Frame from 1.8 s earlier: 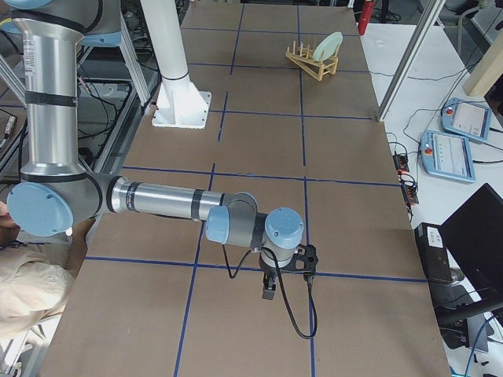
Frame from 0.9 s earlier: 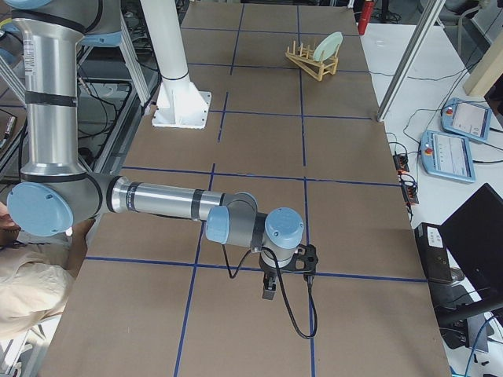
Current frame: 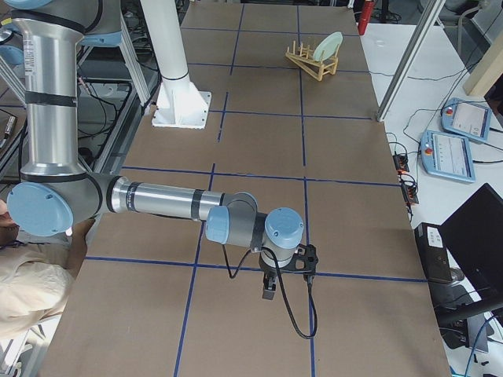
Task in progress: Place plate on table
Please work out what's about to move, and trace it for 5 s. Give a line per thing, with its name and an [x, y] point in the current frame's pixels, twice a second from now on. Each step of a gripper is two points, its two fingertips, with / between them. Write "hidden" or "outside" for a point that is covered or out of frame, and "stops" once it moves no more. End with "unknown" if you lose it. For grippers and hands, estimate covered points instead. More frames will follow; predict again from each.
pale green plate: [328, 47] [328, 47] [328, 47] [328, 47] [328, 47] [328, 47] [328, 47] [328, 47] [330, 42] [333, 35] [336, 28]
right gripper: outside outside outside outside outside [329, 31]/[336, 25] [331, 32]/[337, 28] [333, 33]/[338, 31] [336, 27]/[340, 25] [339, 19]/[342, 17] [342, 11]/[345, 9]

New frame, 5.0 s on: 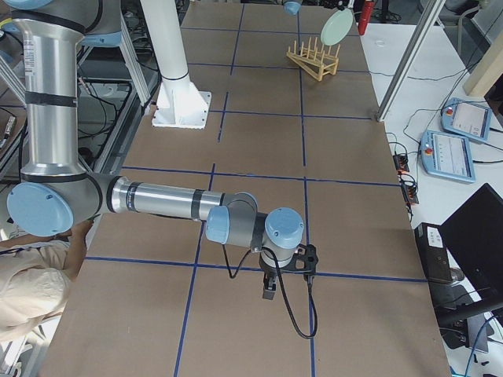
pale green plate: [336, 27] [318, 41] [299, 55] [280, 69] [273, 76] [265, 83] [260, 88] stops
right gripper: [342, 10]/[345, 9] [325, 29]/[328, 27] [309, 48]/[311, 46] [293, 66]/[295, 63] [296, 61]/[297, 59] [299, 57]/[300, 54] [300, 54]/[302, 50] outside outside outside outside

